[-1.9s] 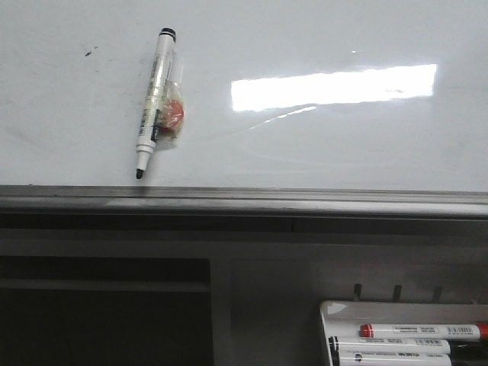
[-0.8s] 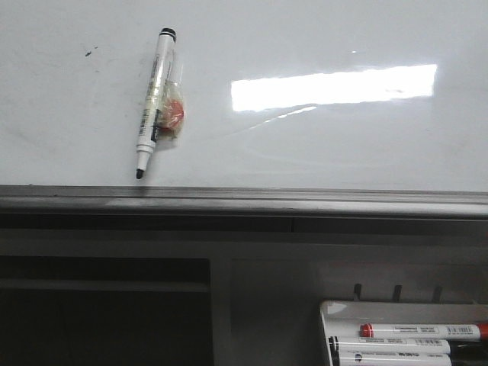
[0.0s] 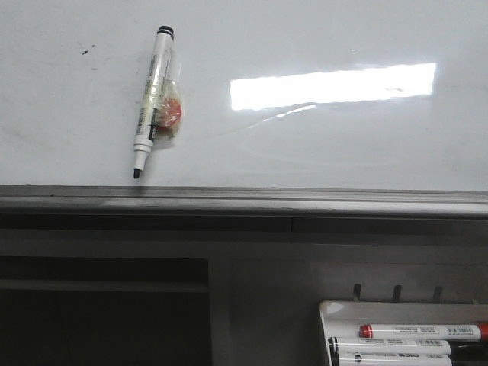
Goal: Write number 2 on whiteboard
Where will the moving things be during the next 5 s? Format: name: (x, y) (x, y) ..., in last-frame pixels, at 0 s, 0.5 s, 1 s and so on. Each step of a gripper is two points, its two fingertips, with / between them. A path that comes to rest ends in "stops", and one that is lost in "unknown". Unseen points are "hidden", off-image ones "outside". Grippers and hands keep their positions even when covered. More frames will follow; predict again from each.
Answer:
white marker with taped red magnet: (157, 104) (157, 104) (160, 101) (163, 97) (159, 38) (153, 0) (143, 2) (77, 2) hidden (241, 2) (292, 2)
black robot gripper: outside outside outside (169, 143)/(145, 142) (170, 71)/(143, 64) (126, 41)/(101, 31) (122, 47)/(98, 37) outside outside outside outside

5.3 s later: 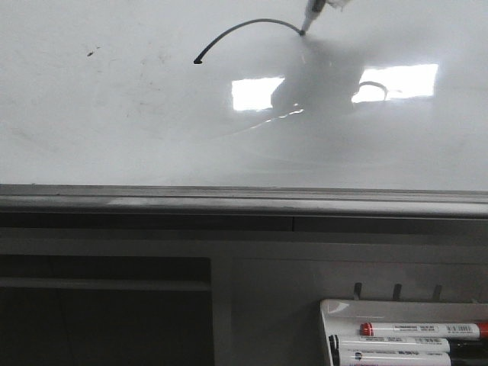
white marker with taped red magnet: (322, 2) (261, 82) (450, 72) hidden hidden hidden hidden hidden hidden (72, 6) (108, 16)
black robot gripper: outside (273, 63)/(244, 59) (468, 52)/(438, 47) outside outside outside outside outside outside (110, 3)/(76, 6) (131, 34)/(100, 36)

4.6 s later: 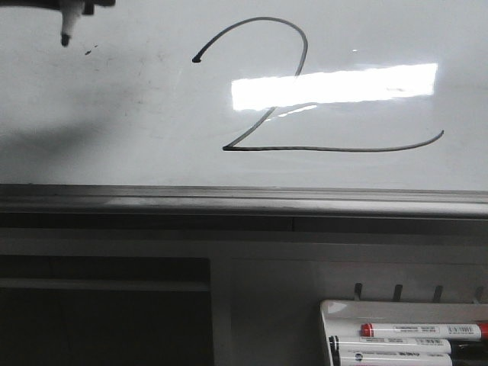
white marker with taped red magnet: (72, 6) (117, 19) (140, 37) (150, 44) (154, 60) (150, 60) stops
black robot gripper: (110, 3)/(76, 6) (136, 41)/(105, 43) (157, 71)/(126, 72) (166, 80)/(134, 80) (188, 77)/(126, 84) (181, 59)/(111, 72) outside outside outside outside outside

